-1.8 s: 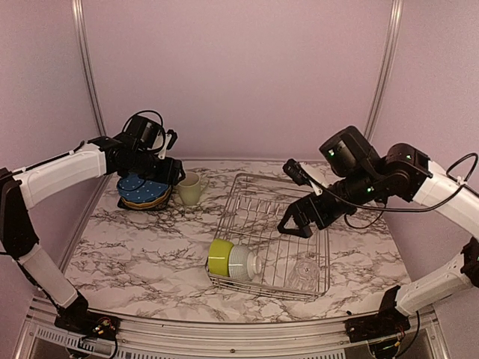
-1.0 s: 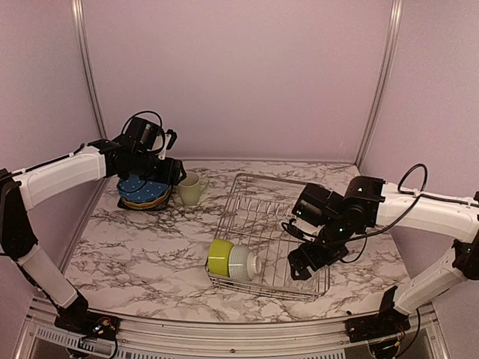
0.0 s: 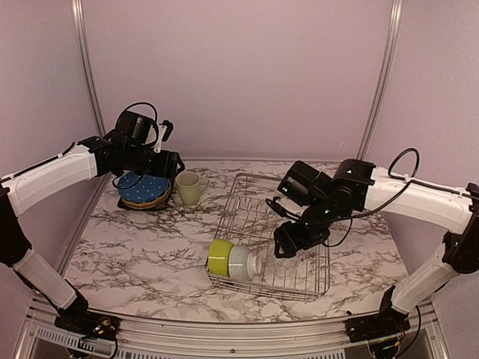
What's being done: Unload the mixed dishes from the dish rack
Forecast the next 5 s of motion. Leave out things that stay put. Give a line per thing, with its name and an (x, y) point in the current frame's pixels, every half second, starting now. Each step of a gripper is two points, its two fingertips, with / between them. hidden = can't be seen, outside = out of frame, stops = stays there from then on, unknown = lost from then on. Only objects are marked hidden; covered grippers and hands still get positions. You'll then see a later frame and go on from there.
clear drinking glass: (288, 252) (259, 182) (251, 102) (237, 98) (235, 107) (233, 111) (222, 122) (196, 155) (191, 181) (188, 193) (187, 198)
robot's left gripper: (165, 165)/(183, 167) (169, 143)/(186, 144) (179, 119)/(194, 127) (200, 100)/(213, 117) (224, 114)/(230, 124) (229, 118)/(229, 118) (219, 128)/(220, 128) (194, 155)/(194, 156) (188, 190)/(189, 191) (190, 203)/(191, 204) (190, 204)/(190, 204)
robot's right gripper: (277, 254)/(298, 245) (259, 171)/(277, 172) (256, 90)/(262, 102) (247, 90)/(248, 103) (245, 98)/(242, 111) (247, 99)/(241, 111) (264, 105)/(263, 123) (275, 119)/(277, 135) (276, 123)/(279, 140) (278, 127)/(281, 143) (278, 127)/(281, 143)

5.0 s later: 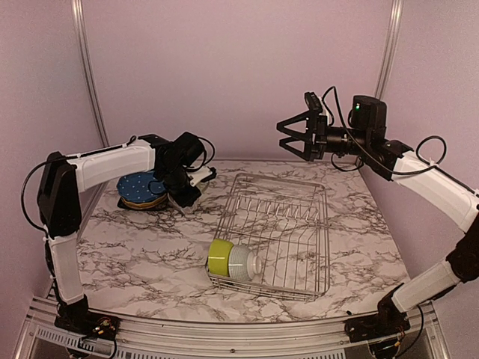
robot's left gripper: (190, 204)/(190, 204) (188, 205)/(189, 206) (188, 204)/(188, 205) (189, 201)/(189, 201) (188, 199)/(188, 200) (188, 198)/(188, 199) (188, 200)/(189, 201) (186, 199)/(193, 206) (175, 166)/(196, 182) (135, 141)/(165, 146) (140, 144)/(167, 146)
robot's right gripper: (278, 127)/(281, 143) (278, 127)/(281, 143) (278, 127)/(281, 143) (278, 127)/(281, 143) (278, 128)/(281, 144) (277, 130)/(280, 146) (275, 131)/(279, 147) (275, 132)/(279, 148) (274, 144)/(282, 159) (254, 196)/(272, 203) (262, 250)/(278, 255)

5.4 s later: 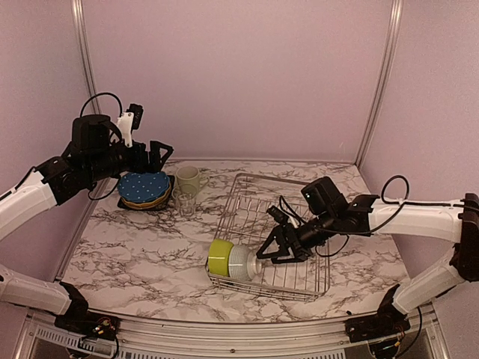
white patterned bowl: (243, 263) (243, 263) (243, 263) (243, 263) (243, 263) (241, 263) (243, 261) (247, 250) (239, 211) (231, 181) (229, 183)
robot's left gripper: (145, 147)/(171, 150) (146, 147)/(172, 150) (148, 149)/(174, 151) (151, 151)/(177, 153) (152, 152)/(178, 155) (152, 152)/(178, 155) (153, 152)/(179, 155) (157, 152)/(181, 156) (170, 153)/(183, 163) (197, 178)/(198, 200) (223, 192)/(223, 208)
robot's right gripper: (258, 255)/(273, 261) (258, 260)/(271, 265) (255, 264)/(266, 269) (251, 260)/(260, 265) (251, 262)/(259, 266) (251, 265)/(257, 268) (253, 263)/(260, 265) (258, 249)/(265, 252) (252, 212)/(257, 215) (247, 182)/(248, 186) (243, 182)/(244, 187)

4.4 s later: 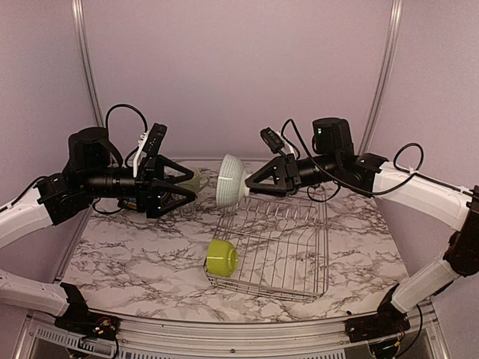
white patterned bowl: (231, 181) (229, 182) (228, 183) (208, 191) (178, 215) (159, 230) (153, 236) (154, 237) (168, 237) (172, 238) (173, 239)
robot's left gripper: (193, 175)/(195, 197) (221, 190)/(221, 208) (226, 195)/(226, 195) (203, 194)/(203, 195) (181, 216)/(182, 217) (180, 239)/(181, 239) (164, 242)/(165, 242) (168, 243)/(169, 244) (181, 244)/(182, 245) (182, 241)/(190, 246) (177, 222)/(193, 230)
robot's right gripper: (247, 183)/(249, 187) (244, 182)/(245, 187) (242, 181)/(242, 186) (249, 174)/(252, 183) (252, 189)/(261, 195) (256, 184)/(265, 188) (257, 184)/(265, 188) (257, 184)/(265, 188) (256, 185)/(265, 189) (256, 185)/(265, 190) (256, 195)/(268, 200)

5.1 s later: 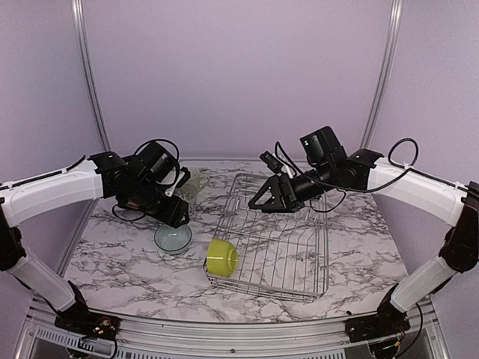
lime green bowl: (222, 257) (222, 257) (222, 257) (222, 257) (226, 259) (231, 260) (232, 261) (231, 261) (231, 261) (232, 260) (237, 254)
robot's left gripper: (170, 214)/(188, 222) (180, 230)/(196, 237) (189, 238)/(204, 246) (191, 241)/(207, 248) (199, 246)/(214, 254) (207, 249)/(225, 258) (205, 243)/(224, 253) (198, 233)/(219, 243) (195, 228)/(217, 239) (189, 226)/(212, 237) (186, 223)/(209, 234)
robot's right gripper: (249, 207)/(262, 210) (234, 248)/(250, 249) (226, 251)/(244, 255) (225, 251)/(245, 257) (224, 253)/(244, 259) (224, 256)/(246, 263) (229, 262)/(250, 269) (228, 261)/(247, 270) (224, 262)/(242, 272) (228, 262)/(241, 271) (234, 257)/(247, 266)

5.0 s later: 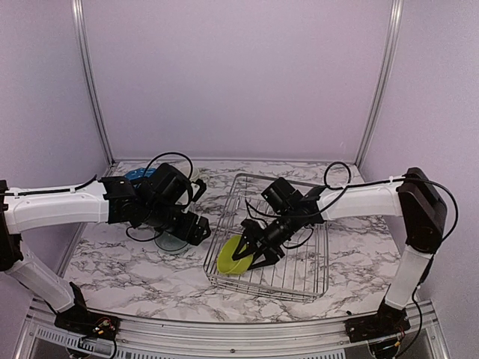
lime green bowl: (237, 255) (244, 242) (235, 221) (223, 220) (220, 217) (216, 214) (186, 216) (170, 229) (172, 231) stops
robot's left gripper: (186, 223)/(209, 234) (187, 219)/(210, 229) (204, 207)/(222, 218) (202, 209)/(219, 217) (210, 212)/(211, 213) (206, 210)/(206, 211) (173, 214)/(174, 214) (157, 230)/(157, 230) (159, 231)/(159, 231) (158, 230)/(161, 230) (155, 225)/(164, 225)
robot's right gripper: (234, 258)/(247, 266) (242, 246)/(254, 254) (235, 228)/(246, 234) (226, 229)/(236, 233) (224, 227)/(234, 230) (226, 217)/(239, 224) (236, 208)/(254, 215) (238, 205)/(258, 210) (241, 202)/(261, 207) stops

